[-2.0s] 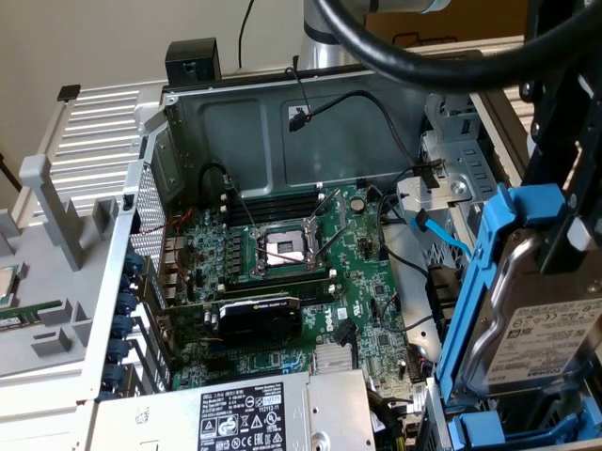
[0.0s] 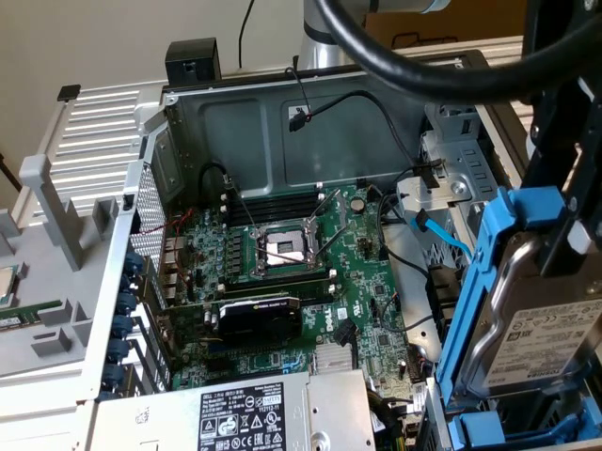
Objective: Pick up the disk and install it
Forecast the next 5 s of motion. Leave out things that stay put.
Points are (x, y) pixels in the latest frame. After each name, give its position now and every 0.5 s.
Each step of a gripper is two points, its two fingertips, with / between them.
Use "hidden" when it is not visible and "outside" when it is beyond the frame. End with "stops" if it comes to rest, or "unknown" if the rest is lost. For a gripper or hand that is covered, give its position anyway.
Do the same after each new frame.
hard disk in blue caddy: (531, 299) (531, 301) (530, 303) (529, 305) (528, 307) (528, 309) (527, 311) (527, 312) (526, 314) (525, 316) (524, 319)
black robot gripper: (557, 273)/(540, 229) (556, 276)/(539, 231) (555, 278)/(538, 234) (554, 281)/(537, 236) (553, 283)/(537, 238) (553, 285)/(536, 240) (552, 287)/(535, 242) (551, 289)/(534, 244) (550, 291)/(533, 246) (548, 293)/(532, 248) (547, 296)/(531, 251)

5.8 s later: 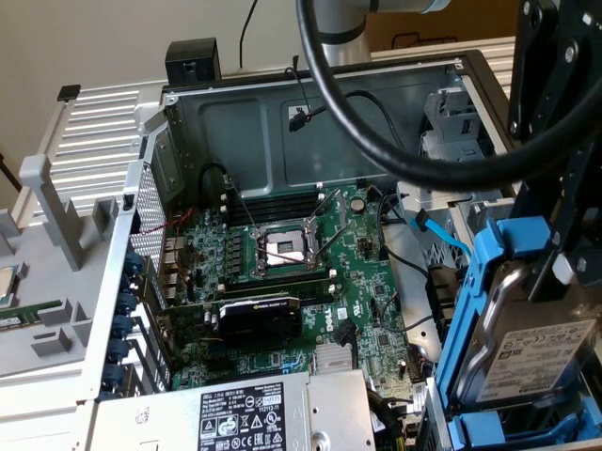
hard disk in blue caddy: (523, 322) (523, 322) (517, 343) (503, 395) (500, 406) stops
black robot gripper: (546, 300)/(530, 255) (546, 300)/(529, 254) (546, 302)/(526, 250) (546, 305)/(520, 240) (546, 305)/(519, 238) (546, 305)/(519, 238) (549, 304)/(521, 237) (554, 302)/(526, 235) (560, 296)/(532, 230) (567, 288)/(539, 224) (564, 288)/(538, 223)

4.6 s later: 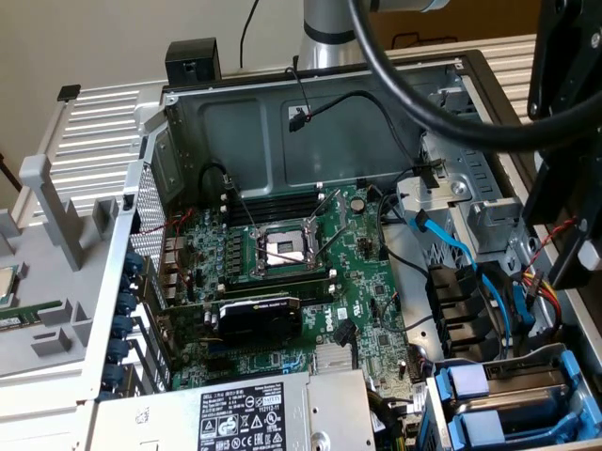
black robot gripper: (568, 287)/(540, 223) (563, 288)/(537, 224) (556, 292)/(531, 227) (556, 292)/(532, 227) (562, 288)/(537, 225) (567, 289)/(544, 226) (572, 290)/(550, 228) (581, 287)/(558, 225) (591, 282)/(567, 221) (597, 278)/(575, 218) (597, 277)/(578, 220)

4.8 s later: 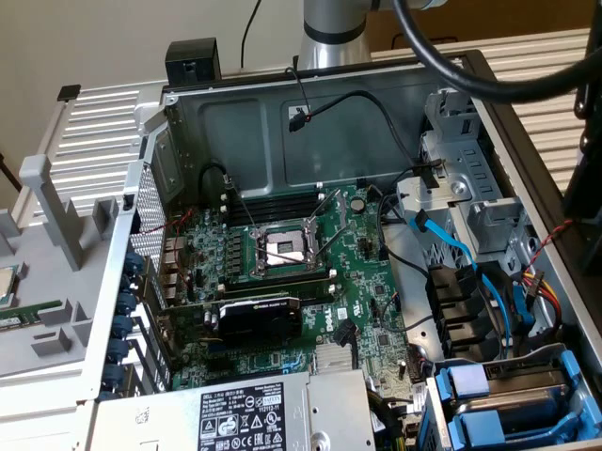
black robot gripper: (600, 276)/(578, 218) (593, 279)/(577, 224) (587, 282)/(575, 229) (580, 286)/(572, 233) (579, 286)/(571, 233) (580, 287)/(571, 231) (582, 296)/(572, 221) (583, 303)/(572, 211) (577, 303)/(568, 208) (571, 303)/(565, 209) (565, 308)/(563, 215)

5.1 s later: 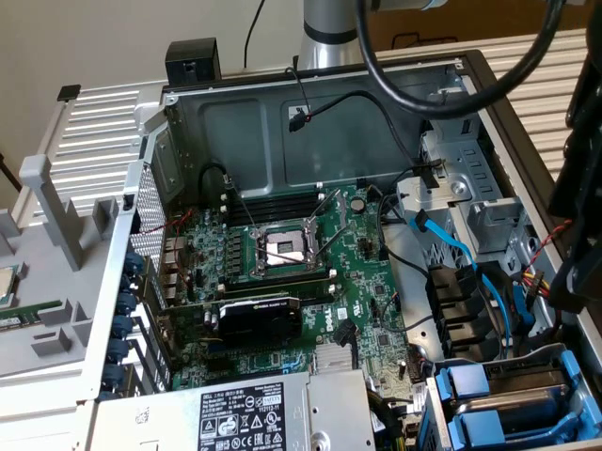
black robot gripper: (564, 309)/(563, 216) (557, 312)/(559, 222) (552, 313)/(556, 225) (547, 313)/(554, 226) (551, 313)/(557, 228) (551, 316)/(558, 232) (551, 323)/(558, 239) (547, 326)/(556, 242) (543, 326)/(551, 242) (540, 322)/(550, 239) (539, 319)/(549, 236)

